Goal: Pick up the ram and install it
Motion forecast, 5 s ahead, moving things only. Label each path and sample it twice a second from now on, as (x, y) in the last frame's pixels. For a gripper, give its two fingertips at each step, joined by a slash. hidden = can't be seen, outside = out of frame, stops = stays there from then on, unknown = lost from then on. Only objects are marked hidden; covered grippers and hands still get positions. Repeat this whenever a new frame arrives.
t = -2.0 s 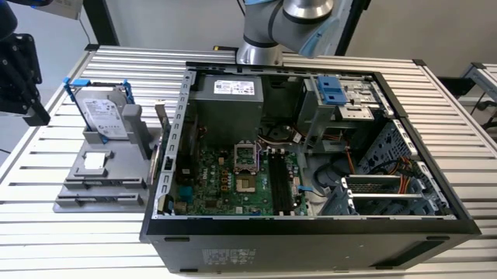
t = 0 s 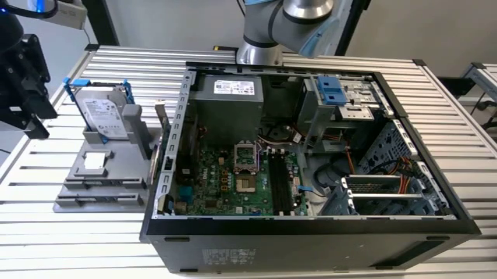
gripper: (50, 96)/(29, 144) (53, 101)/(32, 149) (56, 104)/(36, 152) (59, 109)/(39, 156) (60, 112)/(42, 159) (63, 116)/(45, 163) (66, 121)/(49, 167) (69, 125)/(52, 171) (72, 129)/(54, 175) (75, 133)/(57, 179) (77, 136)/(58, 182)

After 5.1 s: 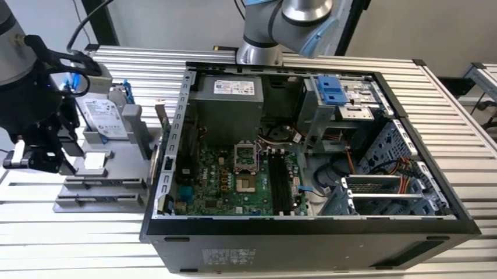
gripper: (78, 137)/(58, 183) (81, 140)/(61, 186) (81, 142)/(62, 188) (83, 145)/(64, 191) (85, 150)/(66, 195) (87, 154)/(69, 200) (89, 157)/(72, 203) (92, 161)/(75, 206) (96, 163)/(79, 208) (98, 166)/(81, 210) (101, 168)/(83, 212)

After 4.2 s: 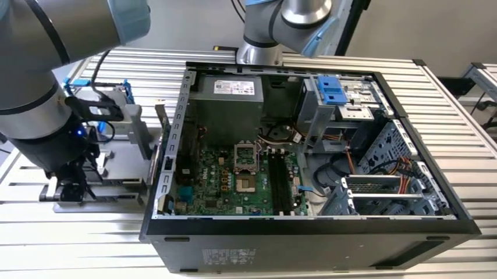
gripper: (97, 165)/(80, 209) (99, 167)/(82, 211) (101, 169)/(84, 213) (103, 172)/(86, 215) (104, 174)/(88, 217) (105, 175)/(88, 218) (105, 175)/(88, 218) (105, 175)/(88, 218) (104, 175)/(89, 218) (99, 199)/(99, 199) (99, 199)/(99, 199)

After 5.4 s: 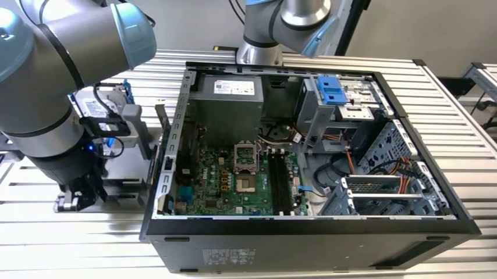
RAM stick: (99, 199) (99, 199) (99, 198) (97, 196) (95, 194) (94, 192) (92, 190) (90, 188) (88, 186) (87, 185) (86, 183)
gripper: (99, 199)/(99, 199) (99, 199)/(99, 199) (99, 198)/(99, 198) (98, 197)/(98, 197) (96, 194)/(96, 194) (95, 192)/(95, 192) (93, 190)/(93, 190) (92, 188)/(92, 188) (90, 186)/(90, 186) stops

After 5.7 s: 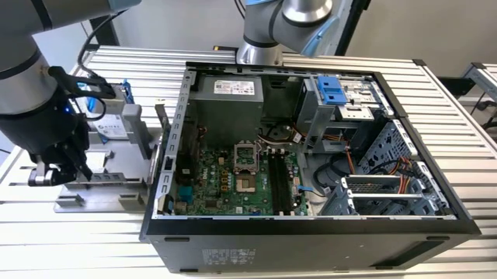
RAM stick: (82, 177) (77, 170) (71, 162) (64, 153) (55, 143) (51, 138) (56, 136) (71, 136) (87, 136) (103, 136) (120, 136)
gripper: (84, 178)/(84, 178) (79, 170)/(79, 170) (73, 161)/(73, 161) (66, 152)/(66, 152) (58, 142)/(58, 142) (53, 134)/(53, 134) (56, 133)/(56, 133) (73, 134)/(73, 134) (91, 134)/(91, 134) (107, 134)/(107, 134) (124, 134)/(124, 134)

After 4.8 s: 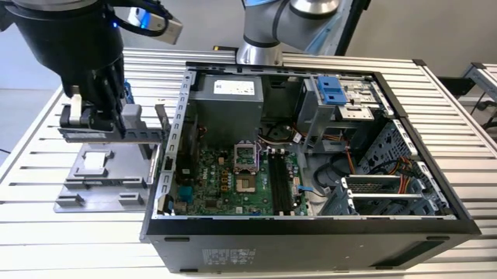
RAM stick: (113, 136) (129, 136) (145, 136) (157, 136) (168, 136) (180, 136) (192, 136) (209, 136) (226, 136) (242, 137) (257, 137)
gripper: (117, 134)/(117, 134) (134, 134)/(134, 134) (150, 134)/(150, 134) (165, 134)/(165, 134) (178, 134)/(178, 134) (186, 135)/(186, 135) (198, 135)/(198, 135) (214, 135)/(214, 135) (230, 135)/(230, 135) (246, 135)/(246, 135) (262, 136)/(262, 136)

